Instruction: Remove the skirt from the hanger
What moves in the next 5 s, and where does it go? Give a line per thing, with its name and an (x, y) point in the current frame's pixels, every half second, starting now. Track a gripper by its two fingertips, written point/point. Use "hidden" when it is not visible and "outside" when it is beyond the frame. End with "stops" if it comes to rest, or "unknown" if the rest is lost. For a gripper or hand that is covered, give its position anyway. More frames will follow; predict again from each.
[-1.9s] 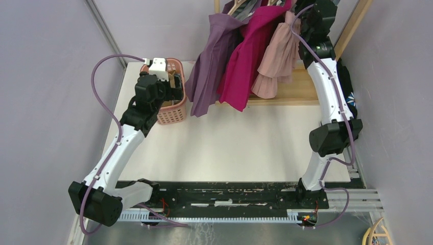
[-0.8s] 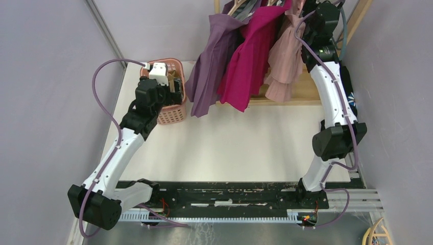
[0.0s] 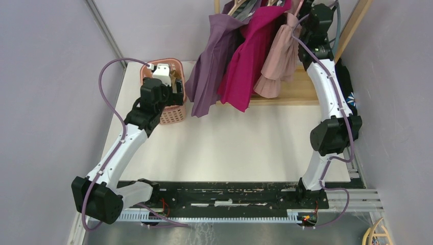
pink ruffled skirt: (281, 53) (283, 52) (283, 52) (281, 52) (280, 53) (281, 53) (281, 53) (280, 53) (285, 52) (295, 48) (293, 49)
robot's left gripper: (160, 90)/(180, 92) (160, 91)/(180, 93) (159, 93)/(180, 94) (157, 92)/(178, 94) (155, 94)/(176, 95) (154, 95)/(175, 97) (155, 96)/(176, 98) stops
robot's right gripper: (307, 7)/(321, 10) (313, 12)/(328, 15) outside outside/(317, 2) (297, 11)/(312, 15) (301, 16)/(313, 20) (293, 12)/(305, 18) (289, 10)/(300, 15) (293, 17)/(302, 21) (304, 18)/(305, 19) (312, 6)/(313, 6)

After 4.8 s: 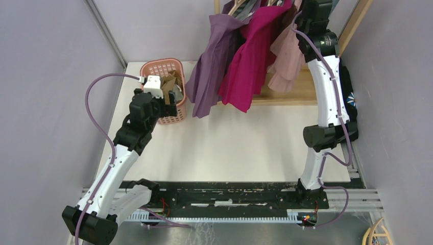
pink ruffled skirt: (293, 46) (294, 56) (289, 83) (289, 118) (281, 136) (270, 139) (265, 136) (262, 133) (262, 132) (259, 129) (256, 126)
pink plastic hanger: (306, 6) (308, 13) (303, 41) (289, 78) (269, 99) (252, 107) (245, 106) (243, 102) (242, 101) (241, 99) (239, 98)
robot's left gripper: (153, 99)/(174, 100) (154, 99)/(175, 100) (160, 97)/(180, 99) (167, 87)/(187, 91) (183, 78)/(200, 84) (206, 82)/(221, 90) (203, 84)/(218, 93) (207, 91)/(221, 100) (215, 100)/(218, 102) (211, 90)/(211, 90) (203, 84)/(203, 84)
robot's right gripper: (309, 10)/(310, 10) (311, 19)/(312, 19) (301, 56)/(301, 56) (292, 92)/(292, 92) (274, 112)/(275, 112) (260, 116)/(261, 116) (257, 112)/(257, 112) (253, 109)/(254, 108) stops

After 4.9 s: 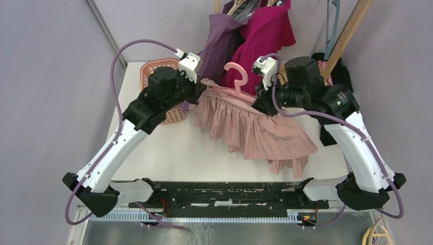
pink ruffled skirt: (256, 127) (254, 126) (257, 126) (263, 129) (267, 130) (263, 126) (254, 120) (245, 110) (238, 98) (232, 96) (237, 100)
pink plastic hanger: (239, 98) (239, 99) (242, 100) (249, 102) (253, 100) (249, 90) (239, 75) (229, 52) (220, 26) stops
robot's left gripper: (204, 85)/(204, 85) (195, 82)/(195, 82) (199, 83)/(199, 83) (204, 84)/(204, 84) (206, 85)/(206, 85) (205, 84)/(205, 84) (199, 82)/(199, 82) (207, 85)/(207, 85) (227, 83)/(227, 83) (201, 77)/(207, 80) (202, 73)/(221, 86)
robot's right gripper: (252, 106)/(252, 106) (252, 107)/(252, 106) (257, 107)/(258, 107) (265, 109)/(265, 109) (270, 108)/(270, 108) (267, 98)/(267, 98) (253, 87)/(254, 87) (241, 64)/(241, 63) (227, 37)/(227, 36) (227, 35)/(228, 35) (231, 38)/(231, 37)

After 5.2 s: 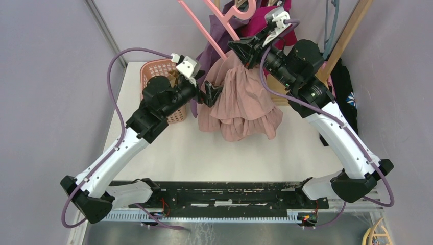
pink ruffled skirt: (239, 101) (242, 103) (246, 106) (246, 110) (245, 112) (244, 113) (247, 108) (243, 108) stops
pink plastic hanger: (220, 29) (220, 33) (224, 37) (225, 40) (223, 41) (220, 43) (227, 36) (232, 35) stops
robot's left gripper: (206, 71)/(224, 85) (216, 63)/(232, 80) (230, 66)/(243, 85) (236, 66)/(243, 87) (242, 67)/(245, 87) (242, 68)/(245, 85) (251, 71)/(251, 72) (247, 73)/(247, 73) (247, 74)/(247, 75) stops
robot's right gripper: (230, 41)/(231, 40) (231, 45)/(232, 45) (236, 51)/(237, 50) (237, 55)/(238, 54) (234, 58)/(235, 57) (232, 59)/(232, 59) (237, 52)/(237, 51) (235, 58)/(245, 48) (240, 51)/(255, 37) (243, 43)/(259, 29) (237, 40)/(246, 32)

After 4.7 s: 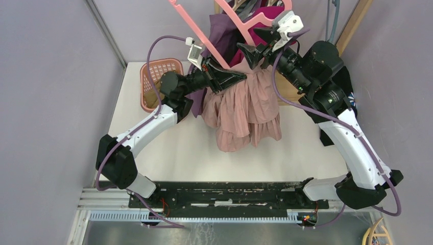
pink ruffled skirt: (243, 107) (242, 108) (243, 110) (243, 111) (246, 108) (248, 110) (247, 115) (244, 117) (243, 118) (241, 123) (236, 136)
pink plastic hanger: (232, 34) (233, 37) (233, 38) (232, 38) (235, 38) (237, 40) (236, 41) (234, 41) (232, 42) (237, 32) (253, 11)
robot's left gripper: (247, 74)/(247, 75) (247, 77)/(247, 78) (246, 79)/(246, 80) (245, 83)/(245, 84) (251, 75)/(251, 75) (252, 81)/(251, 82) (249, 87)/(248, 89) (247, 91)/(247, 91) (244, 92)/(244, 93) (245, 93)/(243, 96) (242, 104)/(242, 104)
robot's right gripper: (238, 43)/(252, 30) (240, 37)/(241, 36) (242, 37)/(243, 37) (242, 38)/(243, 38) (242, 37)/(243, 36) (248, 42)/(248, 41) (245, 40)/(245, 39) (243, 40)/(244, 39) (239, 41)/(240, 41) (240, 36)/(241, 35) (259, 7)/(260, 6)

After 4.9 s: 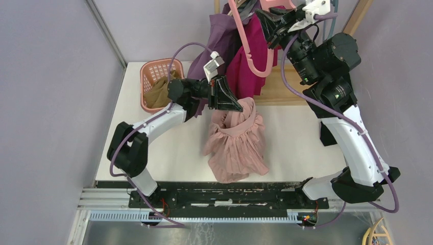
pink ruffled skirt: (236, 140) (228, 109) (192, 76) (163, 56) (161, 70) (165, 82) stops
pink plastic hanger: (253, 11) (258, 13) (271, 24) (280, 30) (281, 32) (282, 34) (285, 36) (287, 38) (292, 43) (302, 55) (305, 52)
robot's left gripper: (243, 108)/(243, 108) (238, 71)/(238, 71) (178, 16)/(178, 16) outside (157, 31)/(157, 31) (160, 74)/(160, 74) (162, 85)/(162, 85) (169, 97)/(169, 97) (168, 93)/(170, 93) (164, 76)/(172, 76) (164, 66)/(174, 66)
robot's right gripper: (258, 7)/(259, 7) (263, 5)/(264, 4) (266, 23)/(267, 22) (282, 25)/(283, 25) (282, 28)/(283, 27) (283, 34)/(284, 34) (286, 37)/(287, 37) (290, 42)/(291, 41) (294, 44)/(295, 44) (305, 58)/(306, 58) (308, 68)/(309, 68)

